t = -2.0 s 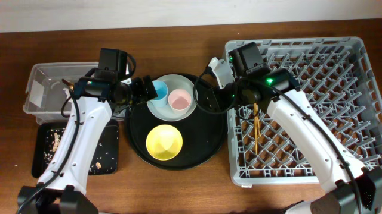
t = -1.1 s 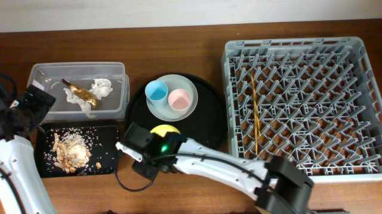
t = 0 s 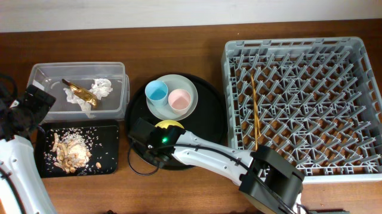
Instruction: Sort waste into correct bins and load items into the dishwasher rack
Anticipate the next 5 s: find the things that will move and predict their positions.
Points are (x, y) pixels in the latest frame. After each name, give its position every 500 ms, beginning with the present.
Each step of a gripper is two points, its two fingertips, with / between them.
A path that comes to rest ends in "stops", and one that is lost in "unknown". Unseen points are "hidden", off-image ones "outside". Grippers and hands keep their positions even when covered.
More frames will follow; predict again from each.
yellow bowl: (169, 137) (170, 137) (197, 105) (223, 73) (245, 48) (244, 54) (244, 59) (244, 62) (244, 62) (244, 61) (249, 64)
robot's right gripper: (156, 152)/(161, 146) (164, 156)/(167, 151) (167, 155)/(167, 155) (215, 79)/(215, 79) (249, 51)/(249, 51) (239, 45)/(239, 45) (255, 57)/(255, 57) (267, 60)/(268, 60) (246, 82)/(246, 82) (243, 73)/(243, 73) (244, 74)/(250, 74)

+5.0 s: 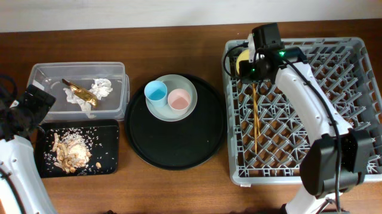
yellow bowl: (249, 64) (252, 65) (252, 65) (251, 64) (250, 63) (251, 64) (252, 65) (252, 64) (251, 60) (254, 51) (270, 66)
robot's right gripper: (244, 74)/(250, 74) (256, 67)/(268, 67) (256, 69)/(279, 72) (248, 65)/(263, 68) (252, 62)/(272, 64) (254, 66)/(273, 70) (257, 65)/(271, 67) (260, 63)/(269, 66) (258, 65)/(260, 66) (246, 65)/(246, 65) (284, 65)/(284, 65)

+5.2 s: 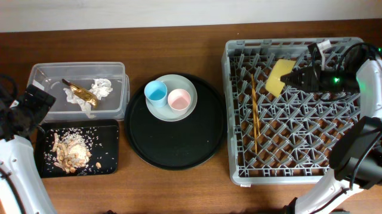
yellow bowl: (280, 78) (273, 86) (275, 85) (278, 83) (284, 101) (285, 105) stops
pink cup: (180, 101) (180, 101) (180, 101) (180, 101) (180, 101) (180, 101) (180, 101) hidden hidden (230, 42) (236, 53)
robot's right gripper: (281, 79)/(281, 79) (274, 88)/(274, 88) (273, 87)/(273, 87) (279, 85)/(279, 85) (304, 93)/(308, 103) (252, 76)/(278, 75) (166, 99)/(169, 96) (172, 109)/(175, 106) (176, 110)/(178, 109) (222, 45)/(222, 45) (235, 59)/(235, 60)

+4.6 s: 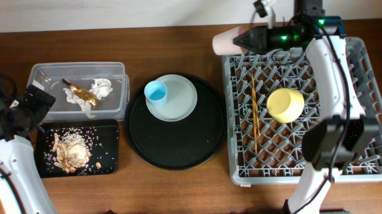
pink cup: (230, 42) (238, 56) (240, 70) stops
blue cup: (156, 93) (156, 93) (155, 93) hidden hidden (216, 82) (226, 85) (255, 81) stops
robot's right gripper: (234, 42)/(234, 42) (238, 64)/(238, 64) (262, 72)/(268, 72) (147, 91)/(154, 82) (149, 97)/(151, 95) (194, 81)/(194, 81) (229, 94)/(229, 94) (252, 108)/(253, 108) (258, 61)/(272, 46) (247, 82)/(252, 73) (250, 87)/(251, 85)

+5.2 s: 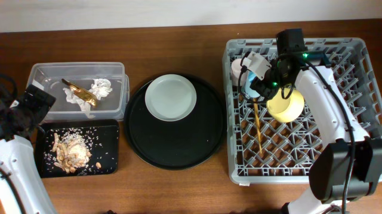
blue cup: (255, 84) (242, 89) (229, 93) (234, 93) (243, 101) (245, 114) hidden hidden (245, 115) hidden hidden
grey plate: (171, 97) (171, 97) (171, 97) (171, 97) (171, 97) (171, 97) (171, 97) (170, 98) (173, 97) (180, 95) hidden
robot's right gripper: (252, 88)/(253, 85) (244, 66)/(245, 66) (226, 96)/(226, 95) (239, 104)/(239, 104) (249, 120)/(250, 120) (251, 100)/(253, 99) (188, 94)/(200, 90) (187, 89)/(198, 86) (191, 103)/(191, 103) (257, 54)/(257, 54) (309, 48)/(309, 48)

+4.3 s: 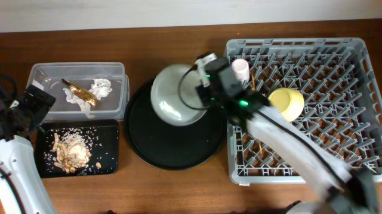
grey plate: (180, 95) hidden hidden hidden (274, 63) stops
robot's right gripper: (206, 79)/(206, 78) (310, 44)/(310, 44) (297, 53)/(297, 53) (285, 48)/(294, 43) (247, 58)/(280, 47) (231, 78)/(260, 66) (256, 76)/(293, 65) (278, 128)/(313, 123) (267, 130)/(297, 128) stops

